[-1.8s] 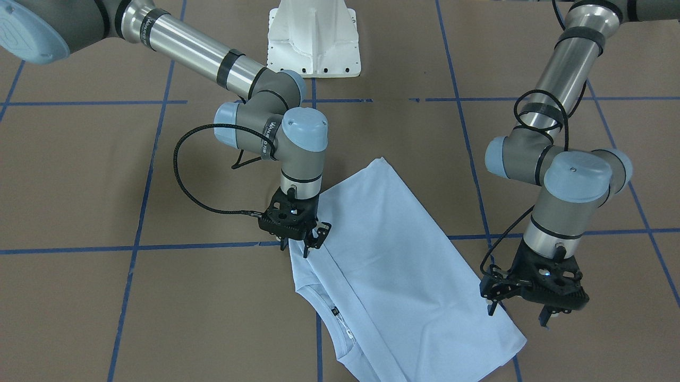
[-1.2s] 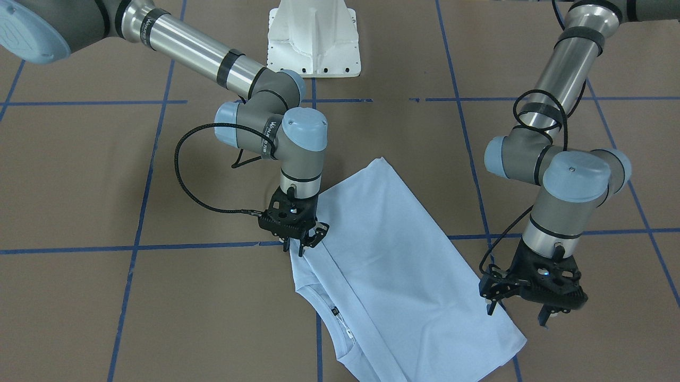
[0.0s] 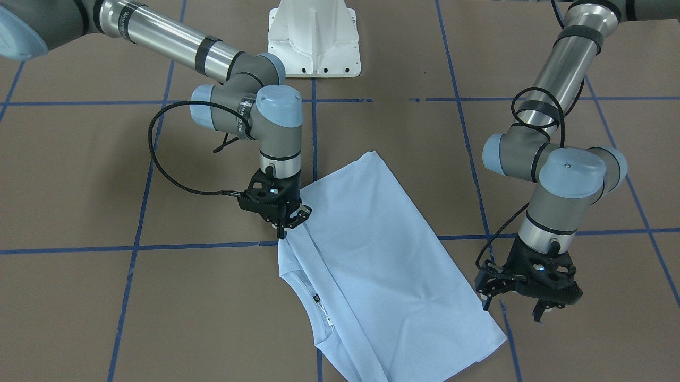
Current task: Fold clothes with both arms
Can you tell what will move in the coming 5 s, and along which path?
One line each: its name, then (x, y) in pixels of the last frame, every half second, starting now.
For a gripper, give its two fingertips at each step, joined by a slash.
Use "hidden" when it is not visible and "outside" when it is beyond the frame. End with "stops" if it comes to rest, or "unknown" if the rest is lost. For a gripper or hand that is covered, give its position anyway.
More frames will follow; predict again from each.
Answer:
light blue T-shirt: (382, 280) (351, 255) (329, 234) (318, 220) (318, 220) (318, 220) (318, 220) (318, 220) (318, 220) (314, 219) (311, 218)
robot's left gripper: (533, 317)/(486, 307) (529, 315)/(483, 305) (527, 309)/(481, 299) (515, 303)/(470, 293) (474, 271)/(433, 262) (461, 231)/(424, 223) (461, 226)/(425, 217) stops
robot's right gripper: (283, 237)/(283, 237) (269, 191)/(268, 191) (260, 155)/(259, 155) (253, 147)/(249, 147) (268, 134)/(240, 136) (278, 119)/(245, 125) (270, 123)/(255, 127) (267, 125)/(262, 126) (262, 127)/(262, 127) (234, 128)/(233, 128) (234, 125)/(230, 125)

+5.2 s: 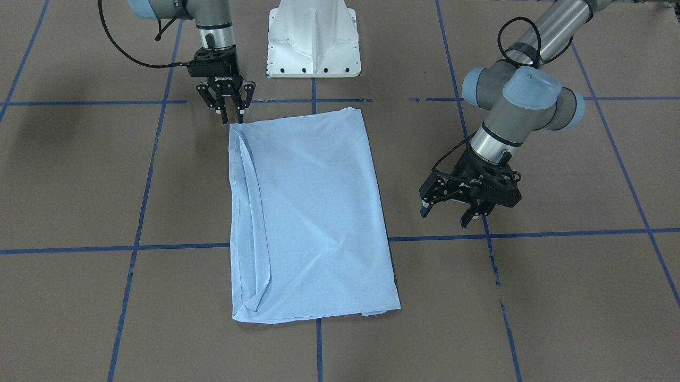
robot's left gripper: (460, 225)/(423, 216) (459, 224)/(423, 215) (457, 223)/(421, 214) (456, 223)/(421, 213) (456, 222)/(420, 213) (455, 222)/(419, 212) (453, 220)/(417, 210) (449, 217)/(413, 205) stops
robot's right gripper: (240, 124)/(227, 125) (255, 140)/(220, 142) (254, 149)/(219, 151) (247, 151)/(211, 153) (238, 155)/(201, 156) (223, 161)/(186, 160) (220, 170)/(181, 169) (243, 182)/(202, 183) (253, 200)/(214, 200) (253, 204)/(215, 204) (260, 201)/(221, 203)

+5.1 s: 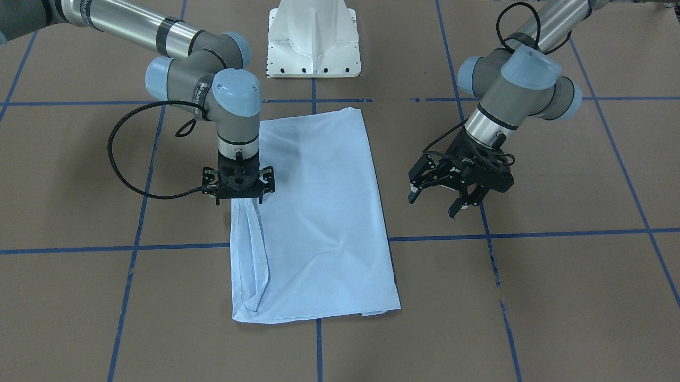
robot's left gripper: (448, 215)/(411, 202) (447, 215)/(411, 202) (445, 214)/(408, 201) (442, 206)/(405, 192) (430, 164)/(395, 149) (396, 121)/(364, 112) (374, 98)/(344, 96) (365, 101)/(342, 101) (366, 114)/(345, 115) (362, 125)/(340, 126) (361, 124)/(338, 124)
robot's right gripper: (259, 201)/(220, 203) (251, 203)/(212, 205) (224, 219)/(184, 222) (208, 227)/(165, 230) (217, 191)/(176, 191) (227, 140)/(194, 138) (228, 123)/(203, 122) (224, 121)/(201, 119) stops

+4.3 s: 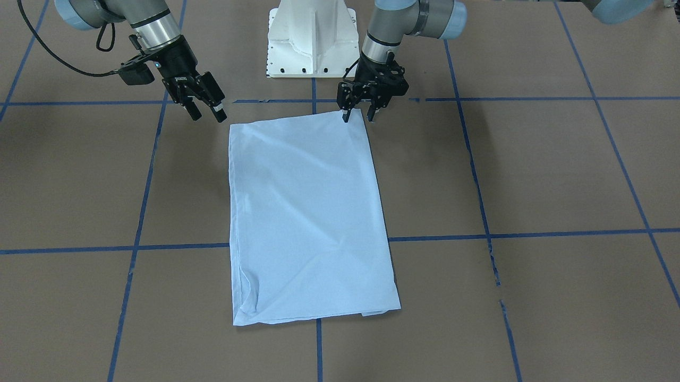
robot's left gripper: (367, 121)/(345, 122) (361, 126)/(338, 127) (364, 121)/(341, 121) (366, 119)/(343, 119) (365, 118)/(342, 119) (363, 117)/(341, 117) (361, 117)/(341, 117) (359, 119)/(344, 119) (351, 119)/(349, 119) (348, 114)/(346, 114) (347, 113)/(345, 113)
robot's right gripper: (223, 122)/(200, 120) (222, 122)/(199, 121) (222, 122)/(199, 121) (222, 123)/(199, 121) (222, 124)/(198, 122) (221, 125)/(198, 123) (221, 125)/(198, 123) (221, 125)/(198, 123) (221, 125)/(198, 123) (231, 123)/(209, 119) (256, 116)/(237, 105)

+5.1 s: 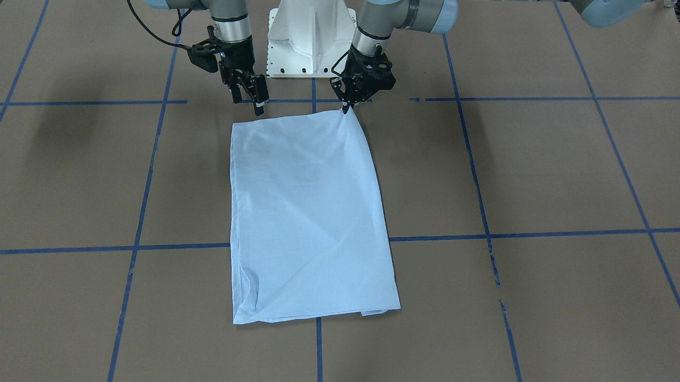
light blue T-shirt: (309, 218) (309, 218) (309, 218) (309, 218) (309, 218) (309, 217) (310, 212) (310, 207) (309, 182) (304, 126) (303, 133)
robot's left gripper: (347, 113)/(344, 113) (344, 110)/(342, 110) (344, 110)/(342, 110) (344, 110)/(342, 110) (344, 110)/(342, 110) (343, 110)/(341, 110) (343, 110)/(341, 109) (342, 107)/(340, 107) (344, 75)/(342, 75) (358, 31)/(356, 30) (357, 58)/(355, 58)
robot's right gripper: (259, 115)/(239, 104) (268, 125)/(248, 112) (267, 140)/(247, 127) (271, 138)/(251, 124) (270, 139)/(253, 126) (269, 142)/(255, 129) (265, 146)/(257, 137) (261, 143)/(261, 142) (264, 108)/(263, 108) (255, 52)/(254, 51) (254, 71)/(253, 70)

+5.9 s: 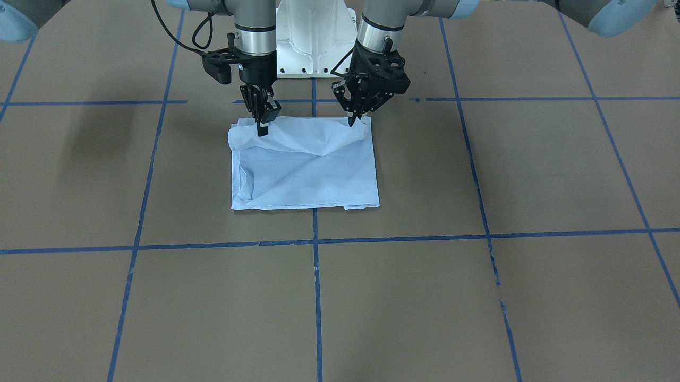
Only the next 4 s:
light blue T-shirt: (304, 163) (304, 163) (304, 164) (304, 164) (304, 164) (304, 164) (303, 167) (298, 179) (293, 191)
robot's left gripper: (354, 125)/(351, 125) (357, 154)/(355, 154) (358, 158)/(356, 158) (361, 160)/(358, 160) (388, 170)/(361, 168) (401, 173)/(362, 168) (401, 172)/(362, 168) stops
robot's right gripper: (262, 136)/(261, 135) (264, 156)/(263, 155) (272, 172)/(271, 171) (273, 182)/(262, 174) (288, 169)/(258, 156) (305, 147)/(271, 144) (299, 171)/(263, 169) (279, 220)/(241, 216) (264, 261)/(223, 258)

